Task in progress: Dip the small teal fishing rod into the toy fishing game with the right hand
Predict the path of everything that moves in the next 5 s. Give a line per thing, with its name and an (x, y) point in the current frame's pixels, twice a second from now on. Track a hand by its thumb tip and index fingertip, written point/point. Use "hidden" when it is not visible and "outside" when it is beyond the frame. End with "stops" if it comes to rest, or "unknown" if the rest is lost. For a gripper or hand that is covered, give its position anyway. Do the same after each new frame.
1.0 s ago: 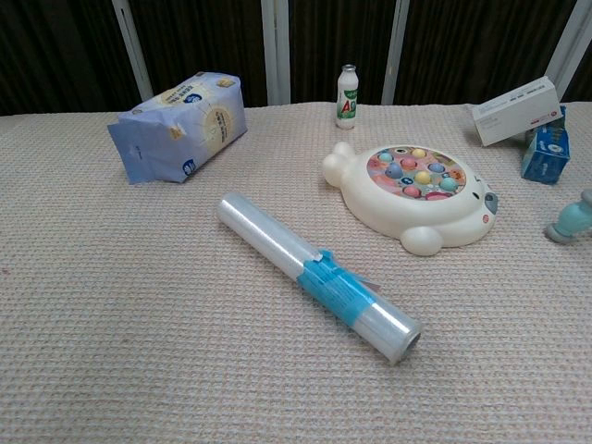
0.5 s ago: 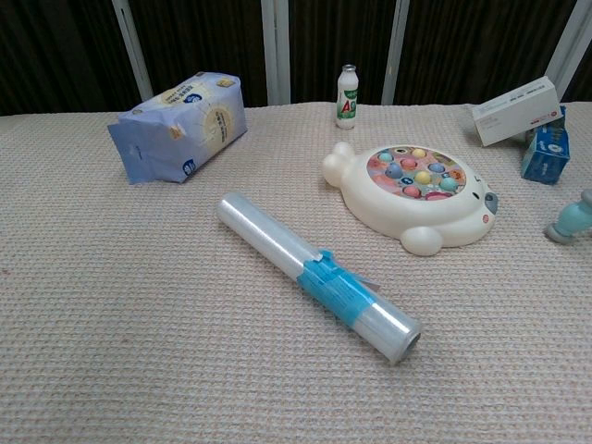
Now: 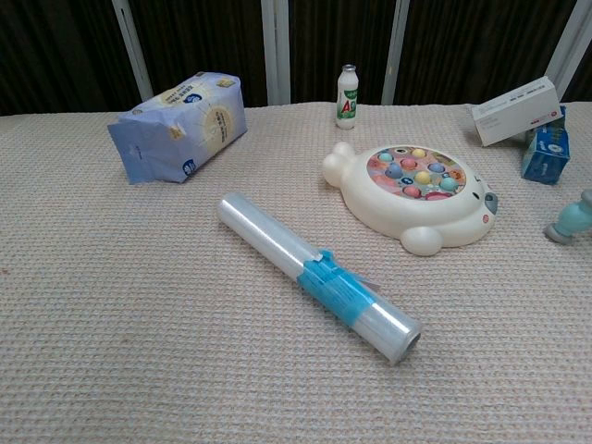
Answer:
small teal toy hammer (fishing rod): (586, 219) (586, 219) (586, 219) (586, 219) (586, 219) (586, 220) (585, 220) (577, 202) (542, 152) (494, 144) (479, 156)
right robot hand: outside (590, 205)/(582, 179) (590, 227)/(579, 196) (589, 229)/(590, 209) (587, 230)/(590, 211) (583, 232)/(590, 213) (582, 233)/(589, 214) (575, 214)/(576, 195) (539, 159)/(538, 143) (485, 150)/(486, 135) (471, 162)/(470, 145)

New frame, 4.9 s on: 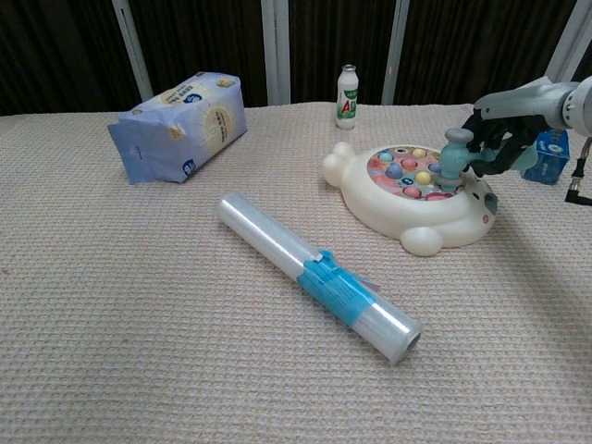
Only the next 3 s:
small teal toy hammer (fishing rod): (479, 160) (480, 142) (483, 160) (525, 147) (574, 200) (588, 220) (589, 222)
right robot hand: (471, 166)/(470, 148) (471, 148)/(471, 132) (473, 166)/(472, 148) (517, 154)/(517, 137) (576, 209)/(573, 188) (588, 231)/(579, 205) (590, 233)/(571, 208)

